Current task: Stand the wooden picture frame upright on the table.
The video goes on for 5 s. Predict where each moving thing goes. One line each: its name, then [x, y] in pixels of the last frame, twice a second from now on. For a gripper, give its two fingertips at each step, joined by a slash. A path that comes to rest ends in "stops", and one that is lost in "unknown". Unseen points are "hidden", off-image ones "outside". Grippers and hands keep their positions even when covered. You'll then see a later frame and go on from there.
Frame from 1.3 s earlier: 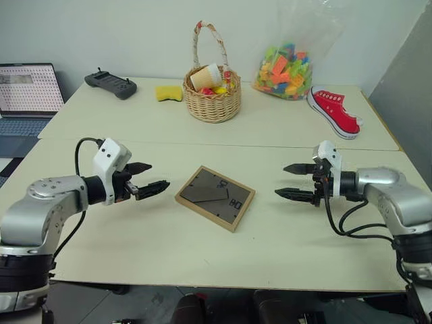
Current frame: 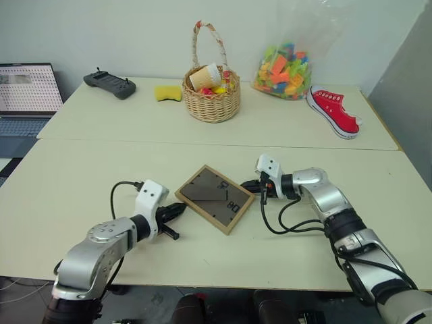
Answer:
wooden picture frame: [216, 199] [226, 196] [227, 196] [224, 195] [219, 194] [220, 193] [223, 165] [225, 156] [227, 159] [232, 161] [235, 159]
left gripper: [185, 204]/[186, 206] [198, 199]/[199, 202] [182, 203]/[185, 201] [196, 207]/[200, 204] [218, 211]/[223, 207] [215, 210]/[219, 207] [215, 186]/[218, 182] [214, 177]/[217, 173] [215, 175]/[219, 171] [220, 171]/[224, 167] [223, 169]/[227, 165]
right gripper: [240, 184]/[240, 187] [256, 194]/[255, 196] [267, 188]/[266, 190] [257, 191]/[256, 193] [242, 196]/[242, 198] [258, 182]/[258, 184] [246, 147]/[243, 154] [234, 142]/[222, 159] [250, 137]/[235, 162] [264, 130]/[253, 158] [254, 138]/[250, 157]

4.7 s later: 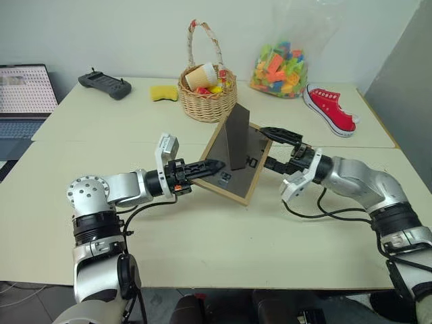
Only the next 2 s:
wooden picture frame: [234, 159] [236, 160] [239, 145] [228, 151] [234, 158]
left gripper: [221, 168]/[225, 164] [223, 169]/[227, 165] [177, 150]/[184, 139] [177, 165]/[194, 174] [181, 164]/[201, 179]
right gripper: [259, 130]/[248, 158] [250, 143]/[250, 157] [256, 136]/[251, 150] [239, 158]/[234, 167] [240, 166]/[234, 177]

